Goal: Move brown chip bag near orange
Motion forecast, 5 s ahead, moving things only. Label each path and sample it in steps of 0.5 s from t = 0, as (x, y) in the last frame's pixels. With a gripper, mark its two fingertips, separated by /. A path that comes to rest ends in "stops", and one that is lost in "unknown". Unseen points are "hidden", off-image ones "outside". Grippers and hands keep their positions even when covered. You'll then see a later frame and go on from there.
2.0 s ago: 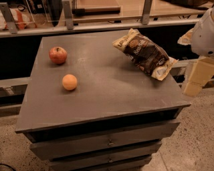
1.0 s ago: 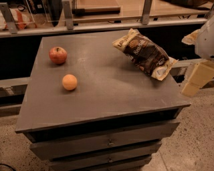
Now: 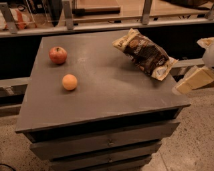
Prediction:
brown chip bag: (145, 55) (145, 55) (145, 55) (145, 55) (145, 55) (145, 55) (145, 55) (144, 55) (142, 53) (133, 44) (122, 38)
robot gripper: (175, 92)/(198, 42) (173, 86)/(200, 41) (171, 75)/(204, 37) (165, 67)/(199, 37) (160, 62)/(189, 37) (153, 61)/(176, 38) (147, 61)/(164, 42) (145, 59)/(152, 48) (145, 55)/(150, 49) (137, 47)/(143, 41) (127, 41)/(132, 36)

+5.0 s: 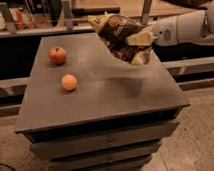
brown chip bag: (122, 38) (119, 40) (110, 44) (102, 47) (97, 50) (92, 53) (90, 55) (90, 56) (90, 58) (89, 62) (89, 66)
robot gripper: (127, 41)/(132, 36) (124, 42)/(130, 37) (116, 45)/(121, 40) (108, 48)/(114, 43) (103, 51)/(109, 46) (99, 55)/(105, 49) (97, 57)/(102, 51) (96, 58)/(102, 52) (96, 59)/(102, 53) (94, 61)/(101, 52) (94, 64)/(107, 47)

